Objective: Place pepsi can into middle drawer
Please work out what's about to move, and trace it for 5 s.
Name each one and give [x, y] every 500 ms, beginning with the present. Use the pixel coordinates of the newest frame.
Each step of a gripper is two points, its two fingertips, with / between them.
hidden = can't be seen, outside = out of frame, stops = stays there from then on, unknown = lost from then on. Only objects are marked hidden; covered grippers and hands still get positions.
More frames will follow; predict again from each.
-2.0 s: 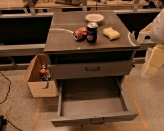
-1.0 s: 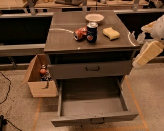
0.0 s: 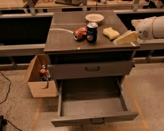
blue pepsi can: [92, 33] [92, 33] [92, 33] [92, 33] [92, 33] [92, 33] [93, 33] [97, 33] [99, 43] [99, 54] [99, 57]
robot gripper with yellow fingers: [115, 43]/[132, 22] [107, 42]/[125, 23] [99, 42]/[118, 25] [91, 41]/[109, 25] [85, 39]/[104, 24] [84, 35]/[98, 25] [86, 31]/[95, 26] [91, 31]/[100, 26] [93, 43]/[102, 35] [92, 54]/[102, 45] [92, 57]/[102, 48]

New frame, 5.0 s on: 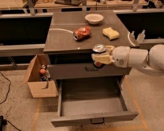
blue pepsi can: [99, 57] [97, 70] [96, 78] [95, 82] [95, 85] [94, 87] [94, 88] [94, 88] [93, 88] [91, 87] [90, 89]
robot gripper with yellow fingers: [92, 57]/[102, 48] [91, 71]/[100, 62] [90, 79]/[98, 69] [89, 83]/[97, 74] [89, 86]/[96, 77] [90, 88]/[96, 79] [90, 90]/[96, 81] [89, 90]/[94, 81] [89, 89]/[93, 80] [88, 89]/[92, 80] [86, 91]/[90, 83]

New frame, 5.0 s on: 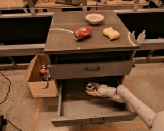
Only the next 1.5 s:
blue pepsi can: [90, 89] [87, 92] [86, 93] [86, 94]
robot gripper with yellow fingers: [86, 91]/[90, 83] [83, 94]/[87, 85] [83, 98]/[88, 85] [84, 101]/[89, 83]

